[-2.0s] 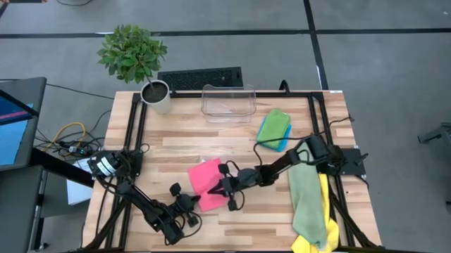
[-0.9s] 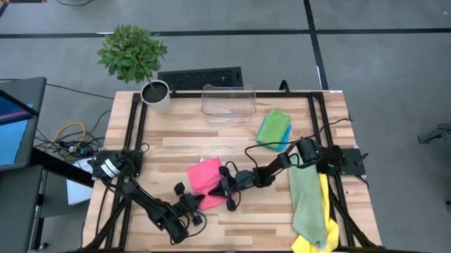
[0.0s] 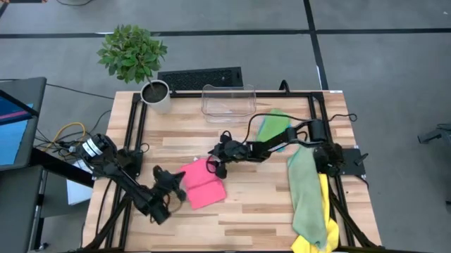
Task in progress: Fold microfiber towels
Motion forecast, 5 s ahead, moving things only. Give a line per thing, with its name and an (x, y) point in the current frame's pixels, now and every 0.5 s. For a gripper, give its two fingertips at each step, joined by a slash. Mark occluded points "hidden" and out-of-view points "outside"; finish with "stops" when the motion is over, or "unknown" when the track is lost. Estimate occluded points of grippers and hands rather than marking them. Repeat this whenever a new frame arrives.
pink towel: (204, 183) (204, 183) (204, 181) (206, 178) (209, 183) (211, 191) (211, 203) (211, 208) (211, 211) stops
robot's left gripper: (186, 171)/(186, 171) (181, 169)/(186, 173) (183, 166)/(190, 171) (185, 165)/(189, 167) (195, 170)/(196, 170) (197, 176)/(197, 176) (200, 193)/(200, 193) (198, 204)/(198, 204) (198, 211)/(198, 211) stops
robot's right gripper: (207, 163)/(208, 153) (207, 160)/(208, 151) (208, 161)/(210, 153) (210, 158)/(210, 157) (210, 163)/(210, 162) (214, 177)/(214, 176) (219, 200)/(219, 199) (223, 211)/(222, 209) (225, 217)/(225, 214) (226, 219)/(223, 210) (215, 211)/(214, 207)

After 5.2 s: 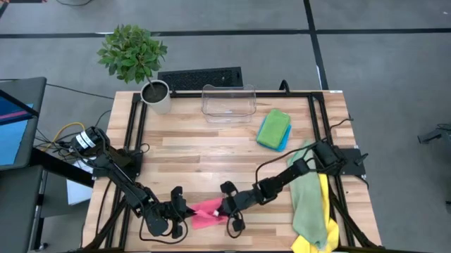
robot's left gripper: (197, 213)/(197, 213) (196, 215)/(196, 221) (197, 211)/(197, 221) (200, 213)/(200, 218) (199, 221)/(199, 225) (201, 221)/(200, 225) (198, 226)/(198, 230) (197, 229)/(196, 233) (195, 228)/(195, 232) (201, 210)/(201, 214) (204, 226)/(203, 230)
robot's right gripper: (216, 216)/(215, 213) (217, 215)/(217, 213) (218, 217)/(218, 215) (217, 215)/(216, 213) (214, 209)/(213, 207) (215, 221)/(214, 219) (211, 216)/(210, 214) (215, 220)/(215, 218) (216, 224)/(216, 222) (214, 218)/(213, 216) (215, 217)/(215, 215)

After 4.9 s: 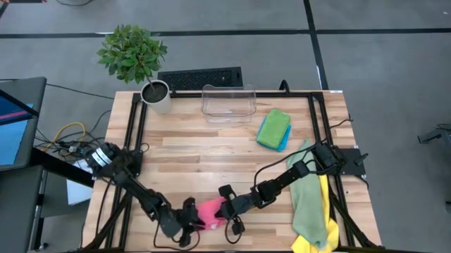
robot's left gripper: (205, 225)/(204, 229) (204, 221)/(204, 225) (206, 220)/(206, 224) (206, 220)/(206, 224) (206, 220)/(206, 224) (206, 220)/(206, 224) (206, 220)/(206, 223) (207, 218)/(207, 222) stops
robot's right gripper: (215, 217)/(215, 216) (217, 215)/(216, 213) (226, 229)/(224, 225) (226, 227)/(224, 221) (224, 216)/(223, 211) (223, 206)/(222, 201) (219, 206)/(218, 201) (220, 212)/(218, 207) (222, 214)/(221, 209) (237, 229)/(234, 224) (217, 221)/(215, 217)

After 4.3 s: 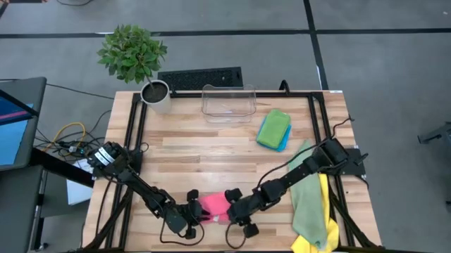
pink towel: (214, 208) (213, 209) (211, 209) (210, 210) (211, 209) (212, 207) (212, 207) (212, 208) (217, 208) (254, 177) (268, 155)
robot's left gripper: (210, 214)/(210, 218) (210, 219)/(210, 222) (207, 223)/(207, 227) (203, 224)/(203, 226) (202, 222)/(202, 222) (205, 222)/(205, 222) (195, 204)/(198, 208) (198, 204)/(202, 208) (200, 201)/(204, 205) (202, 192)/(206, 198) (202, 189)/(206, 195)
robot's right gripper: (232, 225)/(229, 220) (217, 221)/(215, 216) (218, 221)/(217, 218) (217, 219)/(216, 216) (222, 213)/(221, 209) (233, 203)/(237, 193) (225, 205)/(232, 196) (219, 206)/(225, 200) (226, 204)/(226, 203) (262, 165)/(262, 164) (274, 141)/(273, 140)

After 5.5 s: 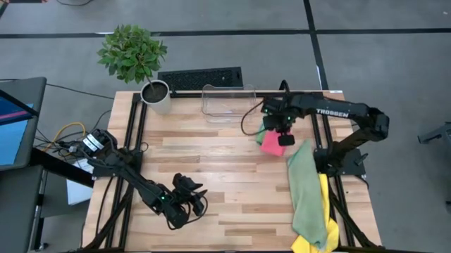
pink towel: (275, 139) (275, 131) stops
robot's left gripper: (203, 185)/(207, 190) (204, 182)/(208, 187) (204, 182)/(208, 186) (204, 181)/(208, 186) (204, 182)/(208, 186) (205, 179)/(209, 184) (208, 180)/(212, 185) (234, 175)/(236, 186) (237, 173)/(238, 184) stops
robot's right gripper: (278, 130)/(278, 129) (277, 118)/(277, 118) (278, 122)/(277, 121) (277, 118)/(277, 113) (269, 114)/(272, 106) (269, 133)/(271, 129) (269, 136)/(271, 133) (297, 166)/(300, 161) (319, 214)/(322, 209) (322, 236)/(324, 231) (320, 243)/(324, 235)

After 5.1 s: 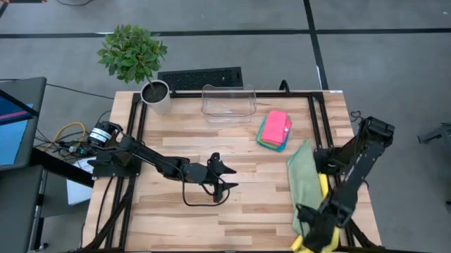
pale green towel: (307, 195) (307, 195) (307, 195) (306, 193) (298, 180) (294, 176) (293, 174) (286, 169) (281, 163) (277, 157) (276, 153)
yellow towel: (318, 222) (318, 222) (318, 222) (316, 220) (300, 207) (288, 217) stops
robot's left gripper: (237, 172)/(238, 184) (237, 173)/(238, 185) (236, 173)/(238, 185) (238, 175)/(239, 186) (260, 187)/(259, 200) (273, 202)/(269, 215) (272, 189)/(273, 202) (265, 182)/(269, 195) (263, 177)/(269, 188) (257, 167)/(264, 177) (247, 160)/(255, 169)
robot's right gripper: (317, 243)/(322, 233) (318, 246)/(323, 234) (326, 237)/(330, 228) (313, 221)/(314, 220) (295, 202)/(295, 201) (286, 194)/(286, 193) (285, 191)/(285, 190) (273, 170)/(273, 169) (263, 150)/(263, 149) (259, 144)/(259, 143) (260, 145)/(260, 144)

